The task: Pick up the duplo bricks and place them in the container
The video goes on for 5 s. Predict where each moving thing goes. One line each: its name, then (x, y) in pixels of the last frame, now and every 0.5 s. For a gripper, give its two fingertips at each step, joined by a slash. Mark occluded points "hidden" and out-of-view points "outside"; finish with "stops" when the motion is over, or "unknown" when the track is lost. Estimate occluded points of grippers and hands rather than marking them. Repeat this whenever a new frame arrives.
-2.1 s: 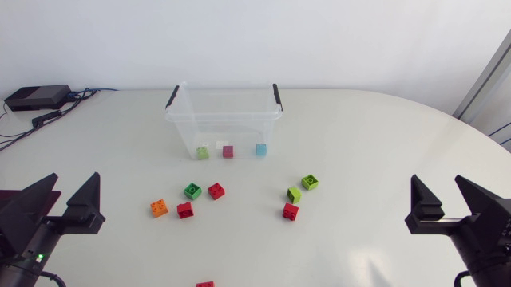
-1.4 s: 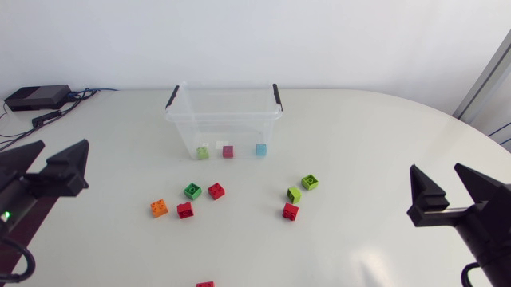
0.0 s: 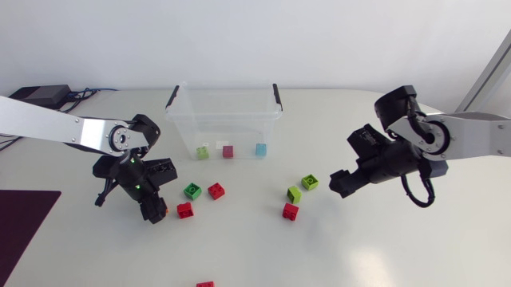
orange duplo brick: (159, 208) (170, 160) (180, 112) (203, 123) (225, 134) (229, 136) stops
lime duplo brick: (310, 182) hidden hidden hidden (263, 93) (251, 138) (237, 132) stops
red duplo brick: (185, 210) (185, 210) (185, 210) (185, 210) (185, 210) (185, 210) (185, 208) (185, 203) (193, 134) (204, 101) (219, 132)
lime duplo brick: (294, 195) (294, 195) (294, 195) (294, 195) (294, 195) (294, 195) (294, 195) (294, 195) (295, 193) (297, 172) (278, 118)
robot's left gripper: (158, 206)/(164, 220) (157, 197)/(160, 206) (179, 116)/(186, 122) (192, 91)/(208, 99) (161, 95)/(185, 112) (174, 183)/(184, 214) (182, 200)/(188, 229) (188, 203)/(189, 212) (194, 125)/(199, 132) (202, 95)/(210, 99) (168, 81)/(195, 98)
robot's right gripper: (328, 191)/(354, 179) (305, 189)/(327, 176) (304, 190)/(312, 185) (292, 147)/(300, 141) (259, 102)/(269, 97) (244, 103)/(262, 94) (262, 127)/(288, 111) (284, 199)/(306, 183) (290, 199)/(300, 193) (297, 179)/(304, 175) (271, 112)/(279, 108)

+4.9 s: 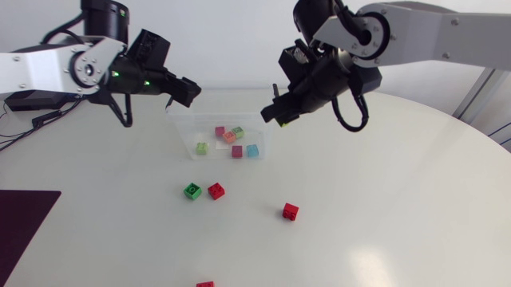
lime duplo brick: (283, 118) (261, 116) (248, 119) (246, 128) (244, 136) (243, 141) stops
dark green duplo brick: (192, 191) (192, 191) (192, 191) hidden hidden hidden hidden hidden (219, 141) stops
red duplo brick: (291, 212) (291, 212) (291, 212) (291, 212) (291, 212) (285, 194) (272, 149) (258, 104) (250, 90) (249, 124) (249, 131)
red duplo brick: (216, 191) (216, 191) (216, 191) (216, 191) (216, 191) (216, 191) (216, 191) (216, 191) (216, 191) (216, 191) (203, 174)
robot's left gripper: (177, 81)/(203, 95) (174, 158)/(192, 185) (182, 181)/(198, 205) (193, 185)/(200, 194) (183, 151)/(191, 160) (189, 90)/(200, 95) (199, 93)/(217, 103) (170, 103)/(197, 124) (190, 196)/(200, 234) (208, 177)/(222, 204) (211, 182)/(216, 191)
robot's right gripper: (278, 123)/(286, 119) (249, 93)/(257, 90) (240, 95)/(262, 88) (279, 156)/(305, 140) (289, 220)/(303, 197) (286, 230)/(293, 217) (279, 182)/(284, 175) (254, 102)/(260, 97) (245, 95)/(254, 90) (241, 107)/(266, 95) (249, 216)/(265, 177)

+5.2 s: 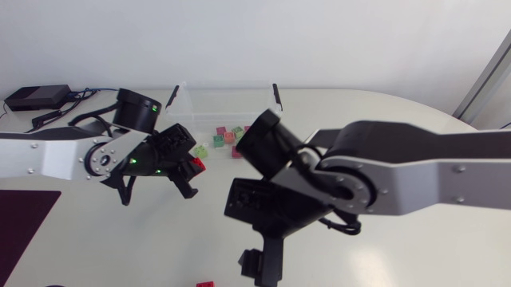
red duplo brick: (196, 166) (174, 138) (153, 109) (170, 101) (188, 92) (200, 103) (206, 142) stops
red duplo brick: (205, 285) hidden hidden hidden hidden (240, 147) (248, 84) (259, 133) stops
robot's left gripper: (196, 165)/(202, 174) (157, 130)/(167, 139) (151, 107)/(162, 114) (149, 107)/(160, 114) (176, 93)/(185, 98) (195, 90)/(213, 97) (150, 95)/(179, 107) (115, 115)/(149, 128) (97, 131)/(134, 144) (84, 135)/(125, 150) (65, 153)/(111, 165)
robot's right gripper: (241, 269)/(250, 223) outside/(221, 263) outside/(209, 274) outside/(210, 281) (209, 234)/(214, 217) (254, 143)/(263, 132) (243, 90)/(252, 83) (240, 101)/(258, 90) (301, 90)/(331, 75) (389, 134)/(431, 124) (407, 161)/(455, 151)

